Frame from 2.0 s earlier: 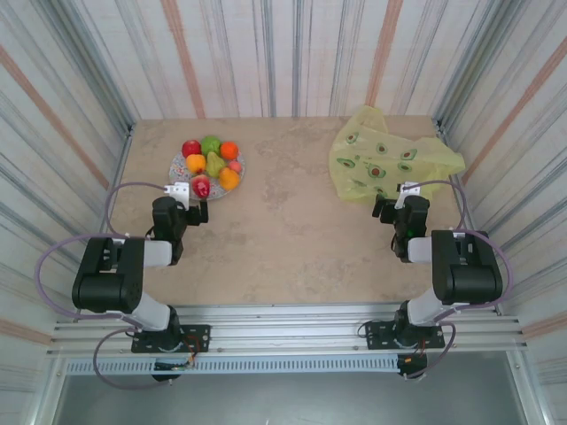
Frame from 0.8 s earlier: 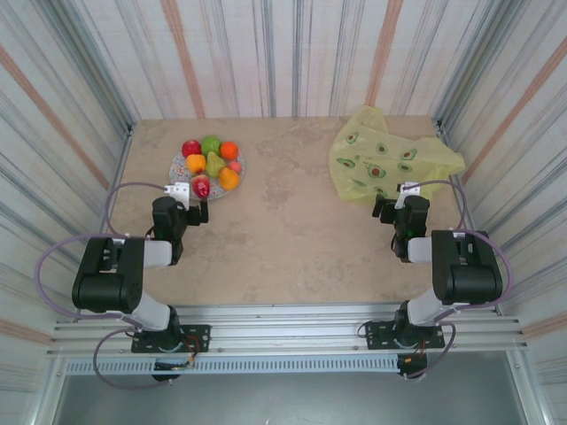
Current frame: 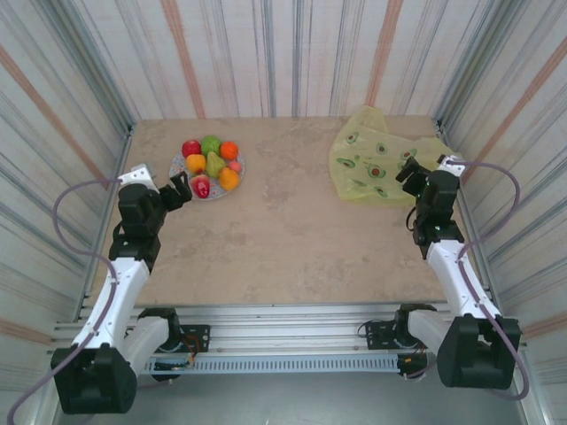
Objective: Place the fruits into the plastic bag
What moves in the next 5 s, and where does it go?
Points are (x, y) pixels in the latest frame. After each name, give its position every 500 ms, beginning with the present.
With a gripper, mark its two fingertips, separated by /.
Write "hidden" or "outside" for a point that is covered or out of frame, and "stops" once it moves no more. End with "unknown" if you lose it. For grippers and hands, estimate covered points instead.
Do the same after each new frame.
yellow-green plastic bag with avocado print: (385, 161) (385, 161) (385, 161) (392, 162) (377, 169) (326, 187) (341, 186) (339, 187) (343, 192) (321, 197) (317, 199)
robot's left gripper: (157, 186)/(184, 174) (214, 173)/(243, 171) (225, 177)/(253, 175) (223, 181)/(252, 179) (217, 186)/(246, 185) (193, 183)/(223, 179) (206, 189)/(236, 188) (215, 190)/(245, 189) (213, 194)/(242, 192) (235, 193)/(260, 189) (267, 197)/(288, 192)
robot's right gripper: (410, 159)/(439, 175) (385, 158)/(416, 171) (370, 157)/(396, 164) (334, 176)/(352, 173) (349, 180)/(349, 180) (295, 219)/(295, 219) (336, 216)/(355, 208) (327, 170)/(352, 182) (338, 181)/(339, 181) (325, 186)/(325, 186) (325, 186)/(325, 186)

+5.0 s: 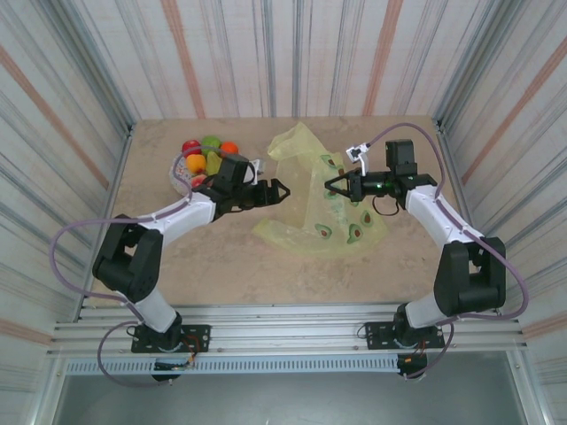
yellow-green plastic bag with avocado print: (317, 199) (317, 192) (312, 191) (317, 198) (314, 203) (315, 201) (323, 189) (325, 187) (322, 191) (315, 195) (313, 195)
robot's left gripper: (267, 198)/(288, 192) (268, 192)/(288, 186) (285, 182)/(285, 182) (295, 185)/(295, 185) (293, 186)/(293, 186) (291, 187)/(291, 187) (289, 188)/(289, 188) (280, 200)/(285, 199) (252, 193)/(275, 188) (191, 192)/(216, 180) (184, 192)/(212, 184)
robot's right gripper: (325, 186)/(325, 186) (329, 178)/(329, 177) (333, 175)/(338, 174) (324, 185)/(353, 181) (301, 192)/(333, 182) (319, 191)/(334, 186) (345, 169)/(345, 169) (348, 161)/(348, 161) (342, 168)/(342, 168) (332, 169)/(332, 169) (329, 172)/(329, 172)

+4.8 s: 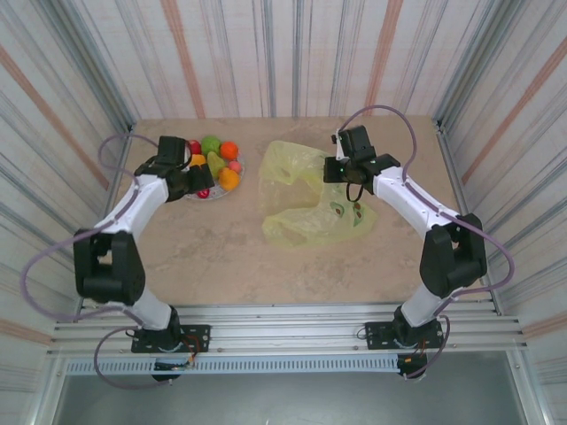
yellow-green plastic bag with avocado print: (313, 196) (313, 194) (313, 193) (313, 193) (313, 198) (305, 199) (301, 200) (296, 195) (307, 204) stops
red apple: (201, 186) (201, 186) (201, 186) (204, 189) (235, 200) (276, 207) (293, 211) (303, 219) (311, 223) stops
robot's left gripper: (183, 190)/(210, 180) (186, 192)/(212, 186) (192, 187)/(212, 182) (190, 190)/(206, 185) (233, 196)/(248, 193) (276, 210)/(291, 211) (283, 193)/(297, 191) (280, 195)/(303, 191) (261, 188)/(284, 188) (222, 215)/(243, 204) (263, 214)/(275, 206)
robot's right gripper: (329, 170)/(329, 170) (330, 172)/(330, 172) (330, 170)/(330, 170) (331, 172)/(331, 172) (328, 179)/(328, 179) (311, 176)/(311, 176) (295, 183)/(295, 183) (297, 176)/(297, 176) (313, 185)/(313, 185) stops

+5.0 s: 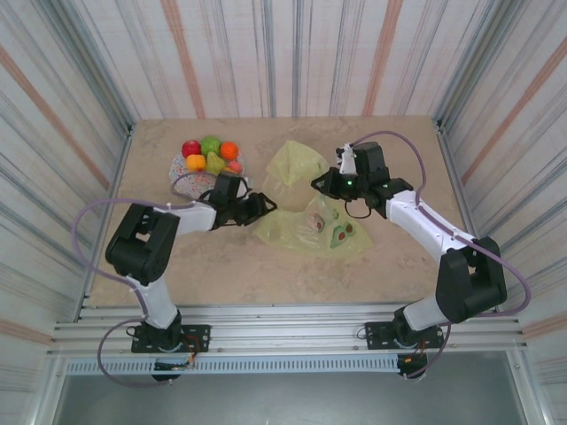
red apple: (311, 223) (322, 228) (332, 232) (341, 235) (341, 235) (340, 234) (340, 234) (340, 234) (340, 234) (338, 232) (334, 230)
yellow-orange citrus fruit: (229, 178) (229, 178) (229, 178) (229, 178) (229, 179) (229, 179) (229, 180) (227, 181) (251, 200) (279, 212) (297, 212)
robot's left gripper: (264, 214)/(276, 207) (289, 199)/(289, 199) (274, 206)/(285, 204) (205, 188)/(229, 178) (210, 187)/(236, 178) (216, 184)/(239, 176) (220, 182)/(238, 176) (218, 183)/(234, 177) (241, 203)/(257, 202) (283, 214)/(298, 216) (307, 211)/(322, 214)
robot's right gripper: (312, 185)/(312, 185) (334, 180)/(335, 180) (346, 186)/(346, 186) (337, 179)/(338, 179) (334, 180)/(334, 180) (333, 180)/(333, 180) (332, 181)/(332, 181) (331, 180)/(331, 180) (331, 181)/(331, 181) (327, 184)/(327, 184) (321, 183)/(321, 183)

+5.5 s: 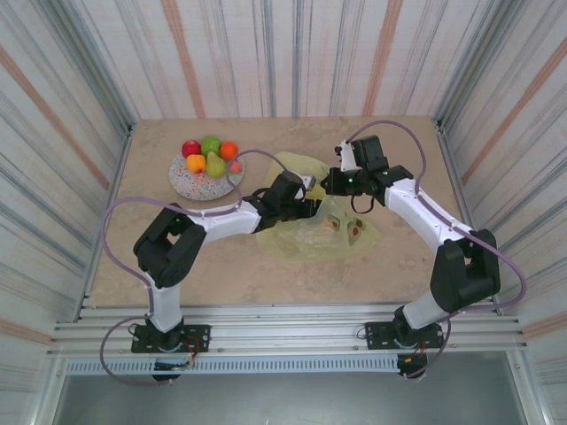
red apple: (330, 228) (323, 228) (319, 230) stops
yellow-orange citrus fruit: (315, 212) (324, 222) stops
yellow-orange peach with red blush: (196, 163) (196, 163) (196, 163) hidden hidden (194, 164) (193, 167) (183, 165) (222, 188) (270, 210) (296, 202)
robot's left gripper: (307, 208)/(328, 212) (289, 196)/(310, 200) (225, 172)/(249, 169) (185, 171)/(206, 160) (181, 172)/(200, 160) (183, 170)/(202, 158) (186, 170)/(199, 161) (175, 173)/(189, 162) (199, 181)/(214, 174) (260, 212)/(275, 211) (296, 205)/(310, 207)

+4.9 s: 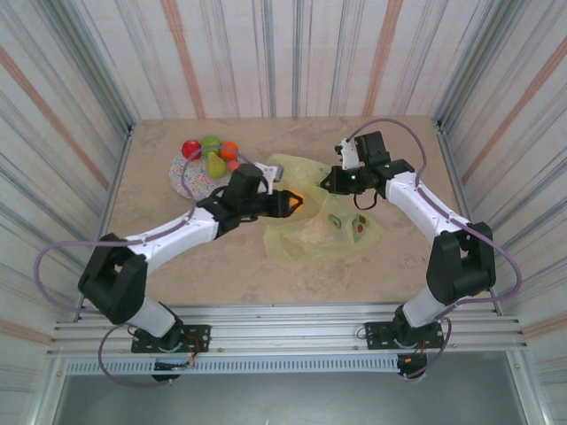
yellow-green plastic bag with avocado print: (317, 212) (316, 205) (321, 205) (324, 205) (325, 206) (325, 206) (327, 204) (333, 197) (330, 203) (324, 204) (322, 205)
red apple: (315, 231) (320, 228) (325, 227) (325, 226) (324, 227) (324, 227) (328, 225) (336, 220) (331, 223) (329, 228) (329, 229)
yellow-orange citrus fruit: (320, 225) (324, 223) (329, 222) (329, 222) (330, 223) (330, 223) (330, 223) (331, 224) (325, 226) stops
yellow-orange peach with red blush: (293, 201) (307, 207) (311, 203) (317, 204) (319, 204) (320, 204) (321, 203) (324, 202) (320, 206) (316, 209) (315, 210)
robot's left gripper: (286, 201)/(301, 202) (307, 211)/(323, 211) (310, 209)/(332, 209) (302, 201)/(327, 204) (283, 187)/(306, 191) (247, 213)/(269, 206) (287, 213)/(289, 212) (302, 193)/(302, 193) (280, 202)/(290, 203) (216, 176)/(243, 170) (195, 166)/(221, 156)
robot's right gripper: (321, 186)/(322, 186) (315, 179)/(315, 179) (319, 175)/(319, 175) (330, 180)/(330, 180) (333, 182)/(333, 182) (333, 184)/(333, 184) (336, 184)/(336, 184) (361, 170)/(361, 170) (351, 175)/(351, 175) (343, 175)/(343, 175) (339, 176)/(339, 176)

